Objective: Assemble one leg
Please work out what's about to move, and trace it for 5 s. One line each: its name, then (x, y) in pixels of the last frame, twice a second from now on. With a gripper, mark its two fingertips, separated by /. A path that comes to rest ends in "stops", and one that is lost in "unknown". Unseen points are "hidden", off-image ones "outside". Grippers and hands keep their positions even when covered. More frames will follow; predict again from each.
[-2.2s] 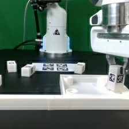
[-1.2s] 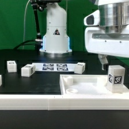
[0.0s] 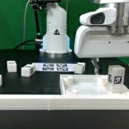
gripper: (102, 74)/(126, 73) (109, 74)/(120, 73) (108, 73)/(120, 74) (109, 74)/(119, 75) (115, 73)/(120, 75) (113, 72)/(123, 76) (109, 71)/outside (106, 72)/outside (101, 74)/(128, 74) (106, 74)/(123, 74) (109, 74)/(120, 75)

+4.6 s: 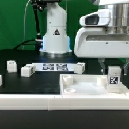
gripper: (109, 74)/(120, 74) (109, 74)/(120, 75) (111, 74)/(118, 76) (113, 74)/(116, 76) (110, 72)/(121, 76) (109, 69)/outside (103, 72)/outside (102, 73)/(127, 72) (109, 73)/(120, 72) (109, 72)/(121, 73) (111, 72)/(120, 74)

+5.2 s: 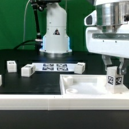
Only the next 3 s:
gripper: (112, 72)/(120, 74) (113, 71)/(119, 74) (105, 71)/(124, 75) (104, 72)/(128, 74) (105, 75)/outside (106, 76)/(126, 75) (111, 75)/(122, 75)

